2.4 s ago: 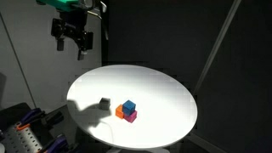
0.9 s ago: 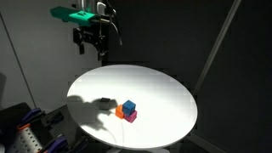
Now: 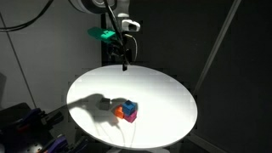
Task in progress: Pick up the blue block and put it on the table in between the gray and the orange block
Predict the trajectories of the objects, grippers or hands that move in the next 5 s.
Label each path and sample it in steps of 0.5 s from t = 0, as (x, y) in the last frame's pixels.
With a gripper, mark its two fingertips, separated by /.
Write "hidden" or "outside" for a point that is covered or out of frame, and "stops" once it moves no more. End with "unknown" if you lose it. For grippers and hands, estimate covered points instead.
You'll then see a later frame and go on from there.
gripper: (124, 70)/(113, 64) (133, 76)/(123, 69) (137, 85)/(126, 78) (137, 92)/(126, 84) (137, 91)/(126, 84) (136, 93)/(125, 86) (137, 98)/(125, 90) (138, 102)/(125, 95) (136, 104)/(124, 97) (135, 107)/(123, 99) (135, 108)/(123, 101)

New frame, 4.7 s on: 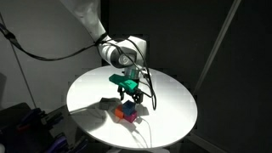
blue block: (129, 108) (129, 108) (129, 108) (130, 108) (128, 104) (124, 99) (119, 97) (117, 98) (115, 99) stops
gripper: (135, 108)/(122, 100) (136, 108)/(124, 101) (135, 109)/(126, 104) (135, 109)/(128, 105) (134, 105)/(126, 101) (130, 100)/(122, 96) (124, 98)/(116, 95) (120, 98)/(112, 96) (119, 98)/(111, 97) stops

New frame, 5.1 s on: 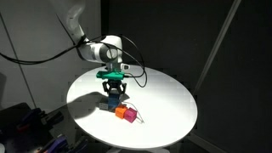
gripper: (119, 99)/(111, 98) (121, 98)/(113, 97) (121, 97)/(113, 97) (120, 97)/(113, 97) (123, 97)/(110, 95) (122, 99)/(108, 97) (118, 99)/(105, 95) (111, 94)/(99, 89) (105, 89)/(94, 84) (100, 82)/(90, 76) (98, 75)/(88, 69)

